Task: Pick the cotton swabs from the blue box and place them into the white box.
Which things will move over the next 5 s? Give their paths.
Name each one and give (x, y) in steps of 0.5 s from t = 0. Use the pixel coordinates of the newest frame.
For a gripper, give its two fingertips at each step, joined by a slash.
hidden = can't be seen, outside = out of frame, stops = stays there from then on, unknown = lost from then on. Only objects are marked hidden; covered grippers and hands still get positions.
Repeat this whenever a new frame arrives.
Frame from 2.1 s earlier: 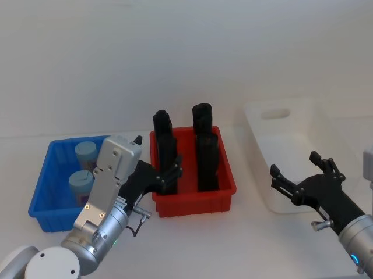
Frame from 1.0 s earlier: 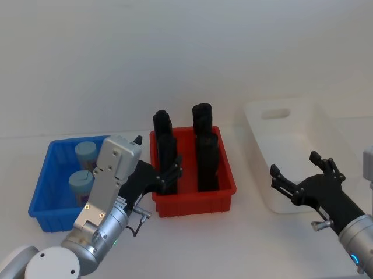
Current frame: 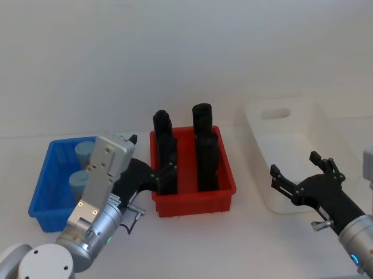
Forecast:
cotton swab jar with blue lid: (84, 188) (84, 188) (84, 188) (84, 188) (84, 188) (84, 188) (84, 186) (87, 179) (93, 163) (109, 145) (137, 138)
robot's left gripper: (133, 140)/(171, 157) (107, 139)/(144, 151) (82, 145)/(117, 152) (70, 155)/(104, 159) (67, 167)/(101, 170) (61, 179)/(95, 182) (66, 183)/(90, 186) (75, 175)/(97, 178) (77, 155)/(99, 160) (94, 135)/(115, 143) (122, 123)/(142, 134)

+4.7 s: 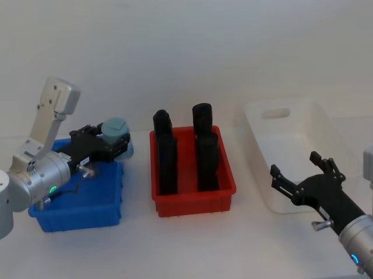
cotton swab jar with blue lid: (118, 138) (149, 137) (182, 137) (211, 141) (221, 143) (232, 144) stops
robot's left gripper: (104, 129)/(125, 138) (136, 122)/(154, 134) (173, 121)/(188, 137) (206, 124)/(218, 141) (221, 125)/(231, 143) (225, 125)/(234, 144) stops
robot's right gripper: (273, 169)/(311, 155) (273, 169)/(311, 155) (273, 169)/(311, 155) (273, 169)/(311, 155) (262, 174)/(298, 156) (253, 180)/(288, 158) (248, 176)/(281, 155) (238, 166)/(270, 145) (227, 164)/(258, 144) (217, 164)/(247, 144) (217, 155)/(236, 142)

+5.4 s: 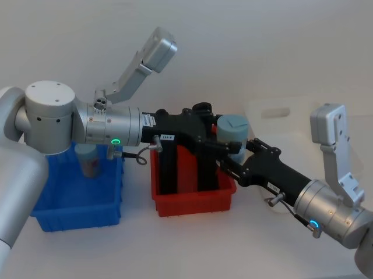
cotton swab jar with blue lid: (232, 142) (240, 140) (274, 133) (304, 128) (307, 132) (298, 139) (302, 160) (314, 187) stops
robot's right gripper: (217, 152)/(236, 139) (226, 150)/(246, 138) (260, 142)/(281, 133) (294, 135)/(316, 130) (293, 140)/(314, 135) (284, 148)/(304, 143) (278, 152)/(301, 145) (272, 150)/(303, 141) (272, 147)/(302, 138) (272, 146)/(302, 136) (273, 151)/(304, 140)

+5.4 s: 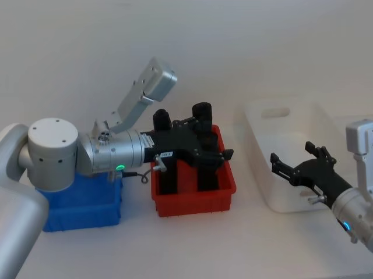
robot's left gripper: (209, 126)/(229, 154) (197, 129)/(221, 156) (184, 131)/(212, 157) (169, 134)/(200, 157) (152, 138)/(187, 158) (140, 141)/(177, 159) stops
robot's right gripper: (273, 157)/(306, 146) (273, 165)/(308, 152) (273, 169)/(311, 155) (273, 168)/(311, 155) (273, 169)/(311, 155) (273, 169)/(311, 155) (273, 169)/(311, 155) (266, 169)/(303, 155) (246, 169)/(280, 153) (229, 167)/(260, 149) (217, 163)/(246, 144)

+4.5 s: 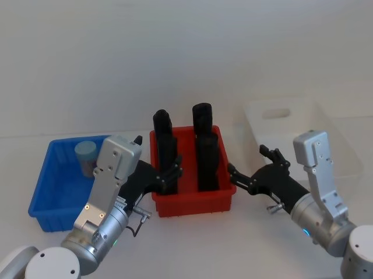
black roll of bags: (207, 162) (207, 162) (207, 162) (207, 162) (207, 162) (207, 162) (209, 161) (215, 149) (232, 127) (267, 114) (302, 111)
robot's right gripper: (229, 167)/(260, 149) (217, 163)/(246, 144) (210, 160)/(236, 141) (205, 160)/(229, 141) (199, 161)/(222, 142) (194, 159)/(214, 143) (199, 152)/(210, 143) (206, 139)/(217, 131) (224, 116)/(237, 108) (257, 100)/(273, 93) (298, 95)/(316, 91)

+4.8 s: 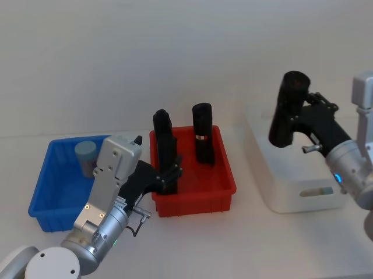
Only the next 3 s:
black roll of bags: (289, 109) (313, 115) (311, 127) (291, 147) (276, 160) stops
robot's right gripper: (280, 95)/(297, 90) (307, 100)/(325, 95) (305, 111)/(322, 107) (290, 120)/(316, 114) (283, 123)/(318, 114) stops

